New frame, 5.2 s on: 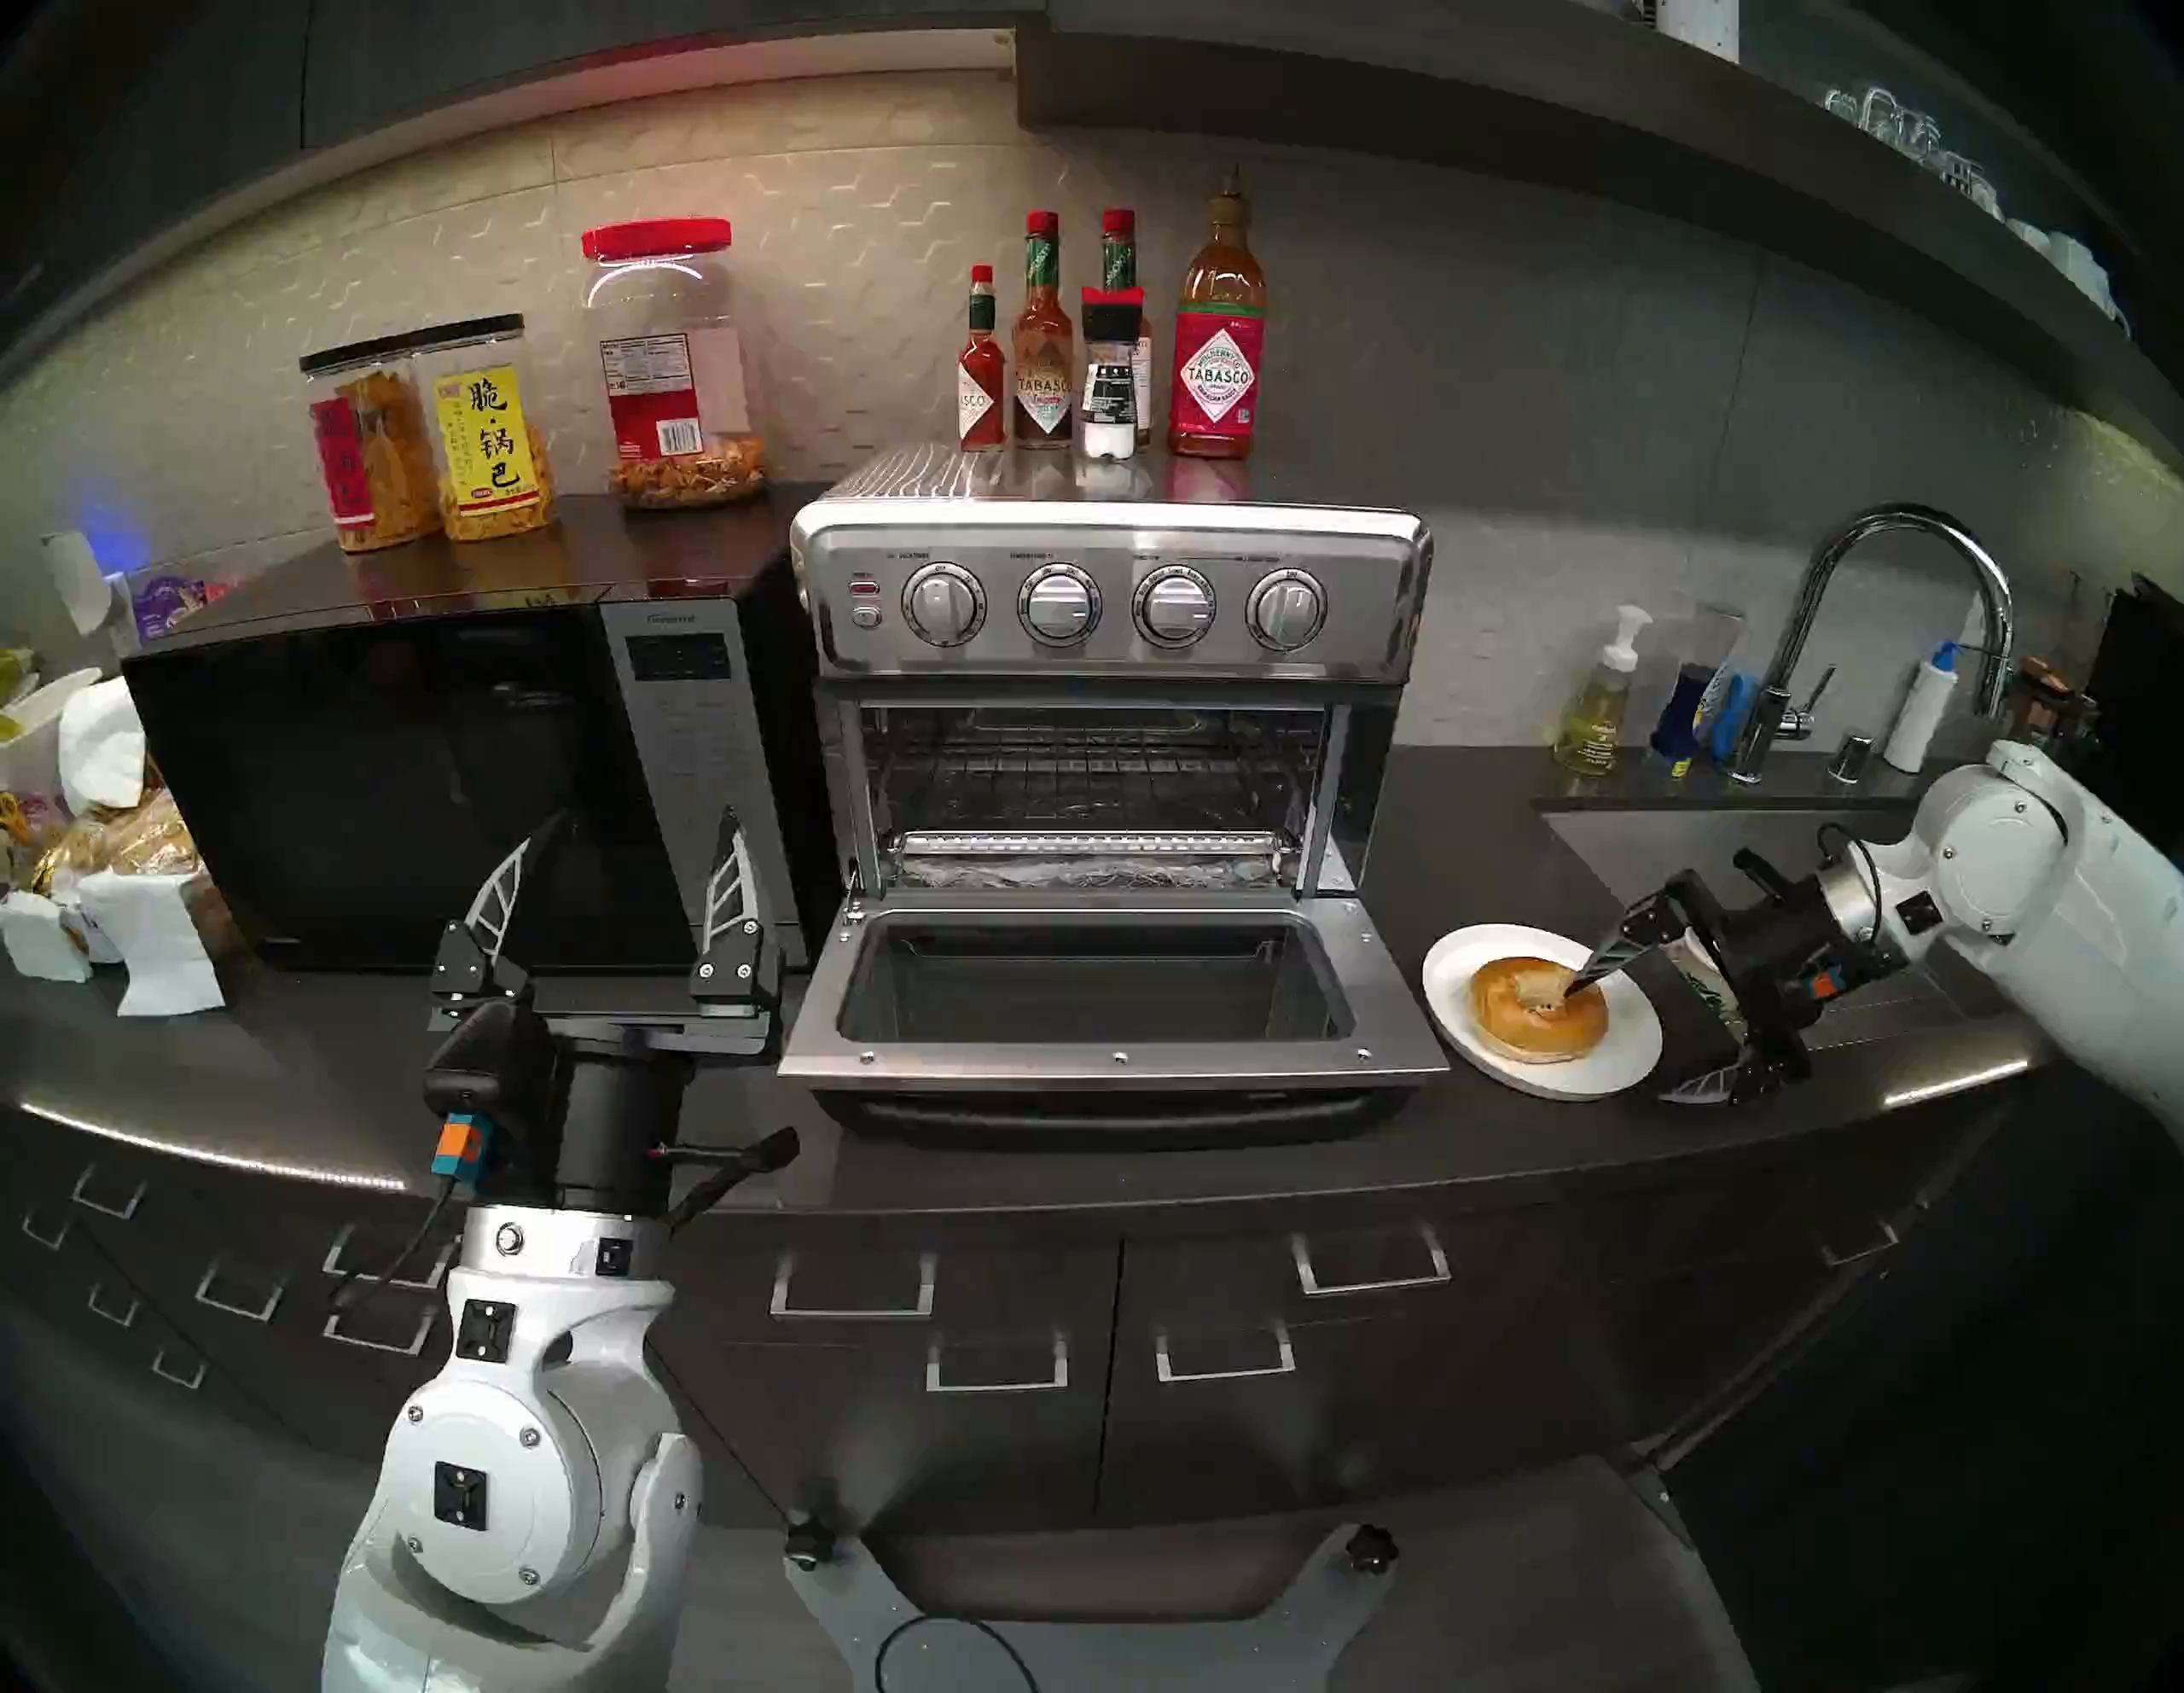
robot's right gripper: (1573, 988)/(1635, 1083) (1554, 986)/(1615, 1079) (1558, 951)/(1618, 1044) (1541, 976)/(1604, 1068) (1534, 978)/(1598, 1068) (1531, 983)/(1592, 1067) (1534, 993)/(1588, 1065) (1525, 1005)/(1580, 1073) (1518, 1017)/(1571, 1077) (1521, 1033)/(1555, 1070) (1535, 1024)/(1565, 1059)

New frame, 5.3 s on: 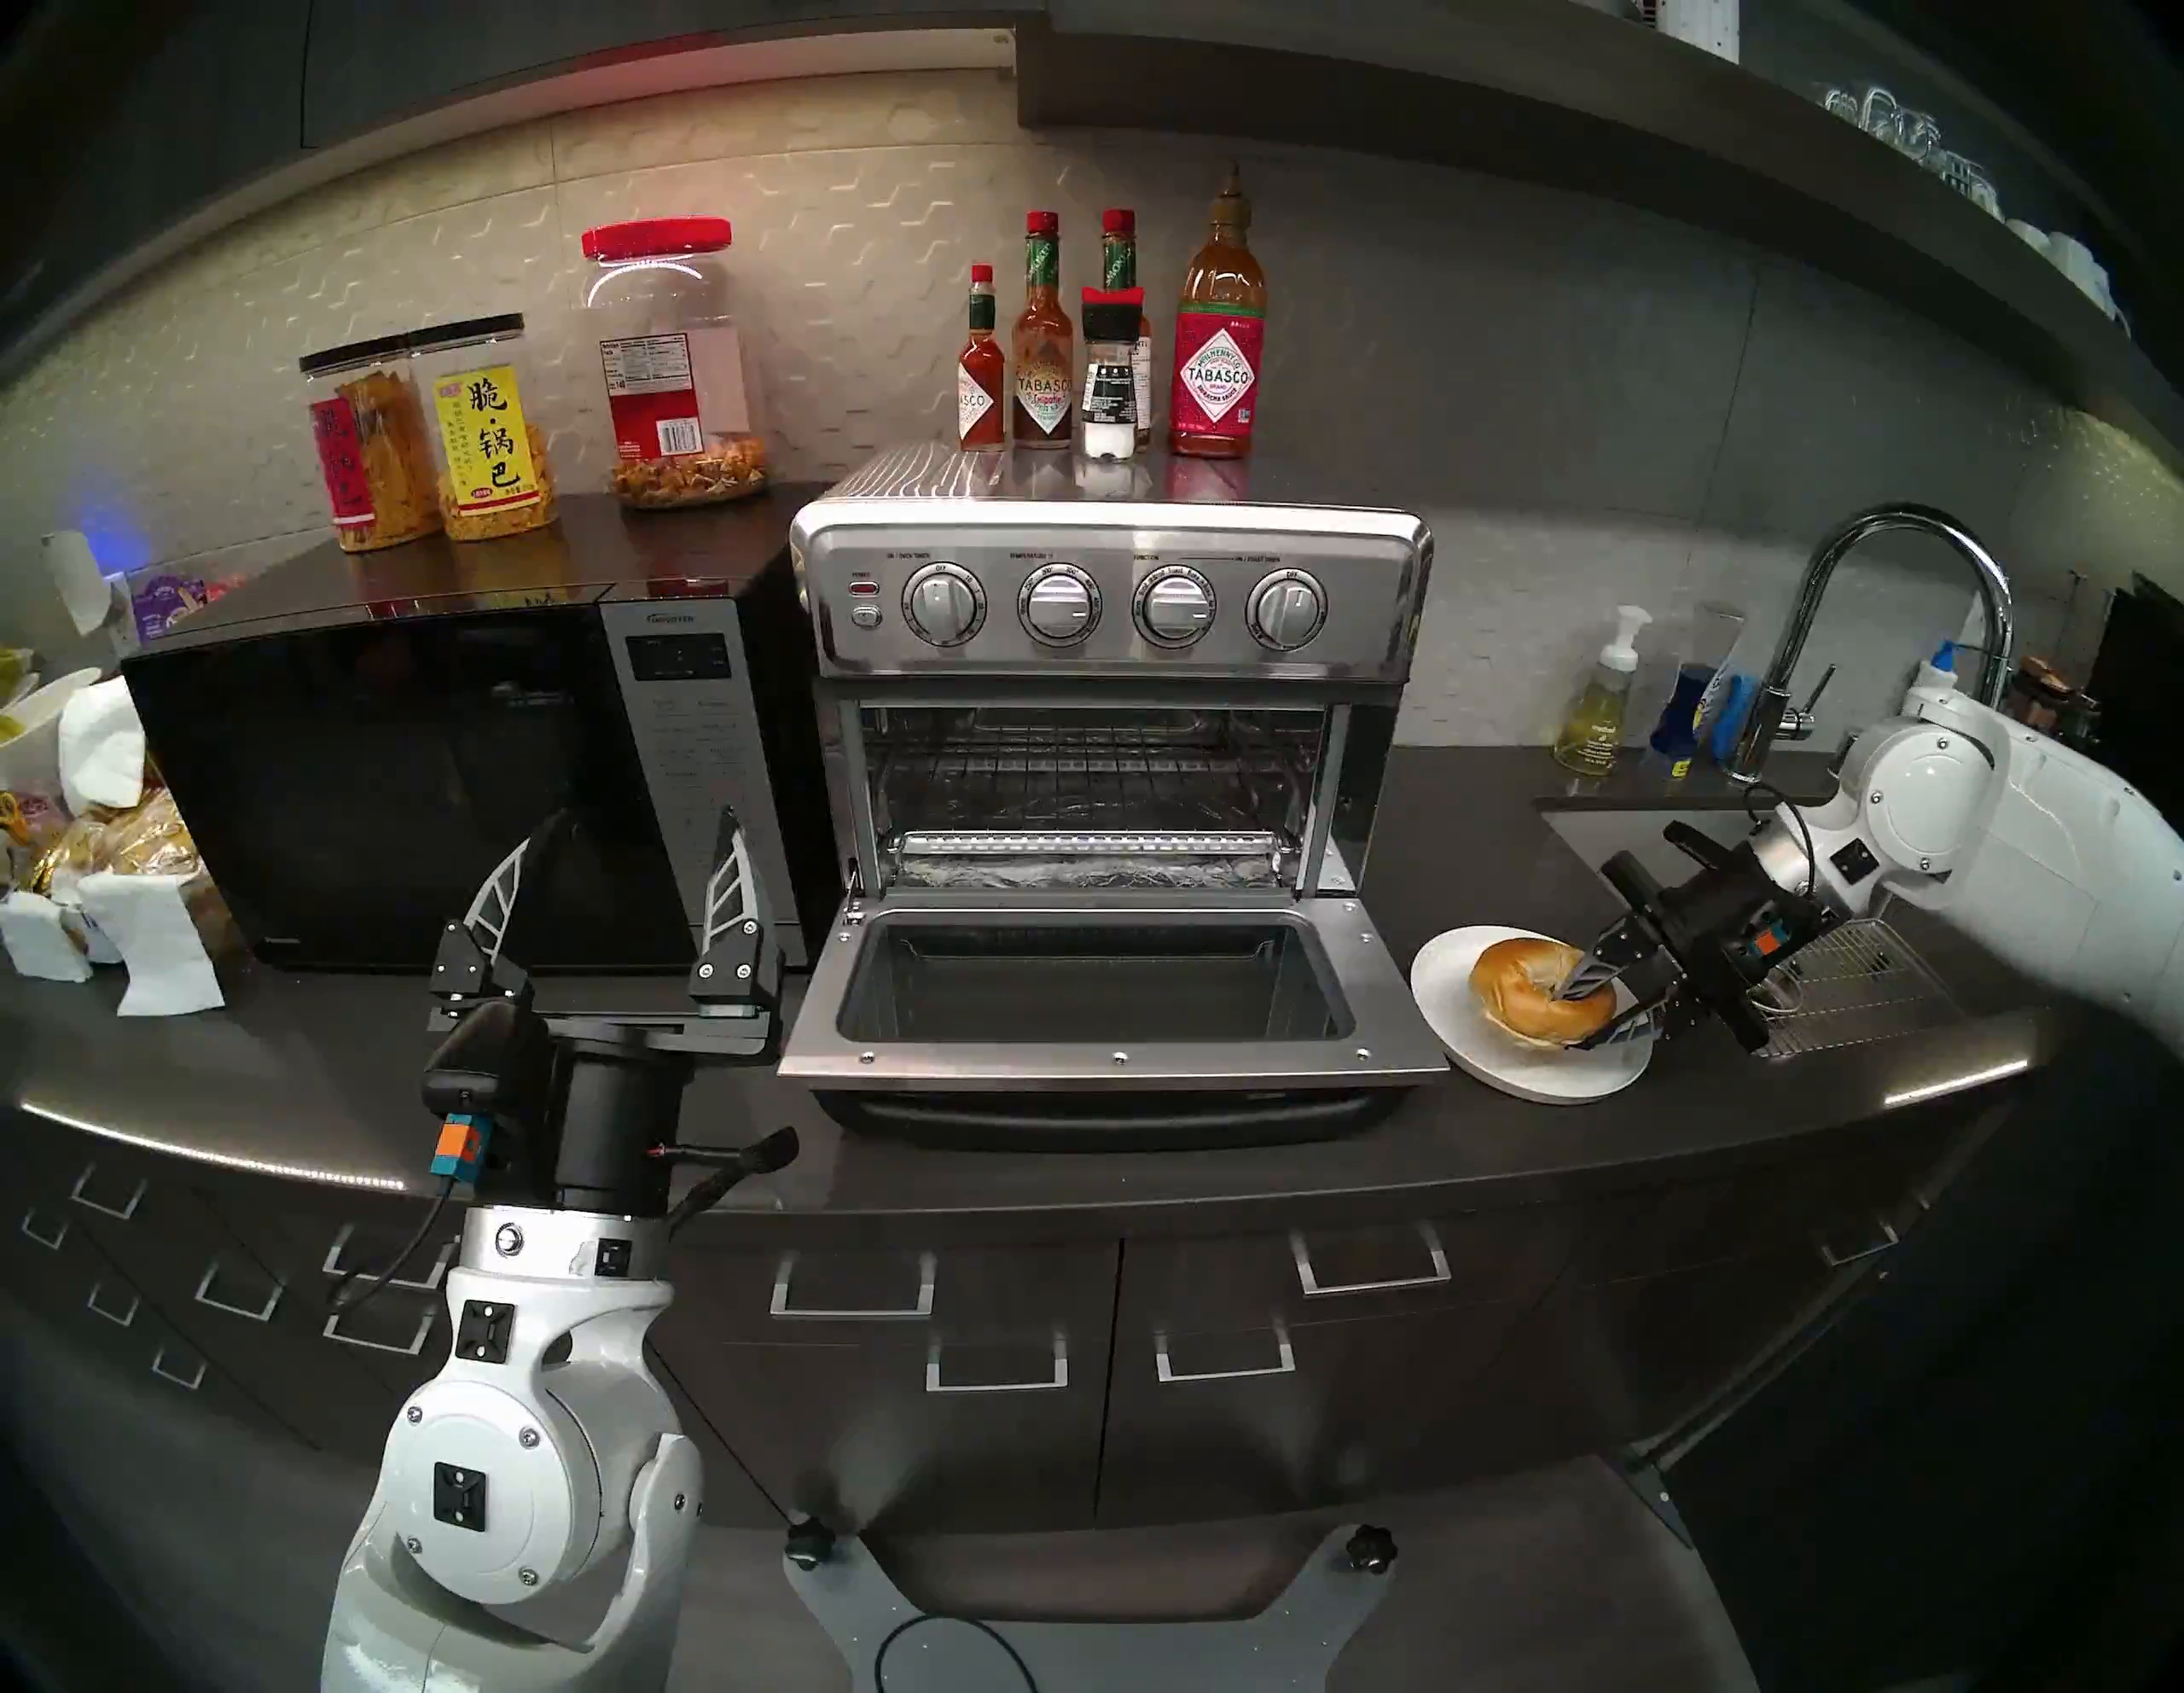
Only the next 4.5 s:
bagel: (1543, 993) (1562, 973) (1541, 974) (1508, 980) (1428, 974) (1362, 985) (1289, 1004) (1227, 1012) (1178, 1008) (1146, 995)
robot's right gripper: (1549, 1006)/(1576, 1041) (1573, 989)/(1599, 1023) (1570, 992)/(1596, 1027) (1522, 1000)/(1550, 1039) (1437, 991)/(1462, 1035) (1372, 1005)/(1398, 1047) (1301, 1026)/(1328, 1068) (1237, 1038)/(1264, 1080) (1186, 1028)/(1212, 1071) (1154, 1022)/(1179, 1063)

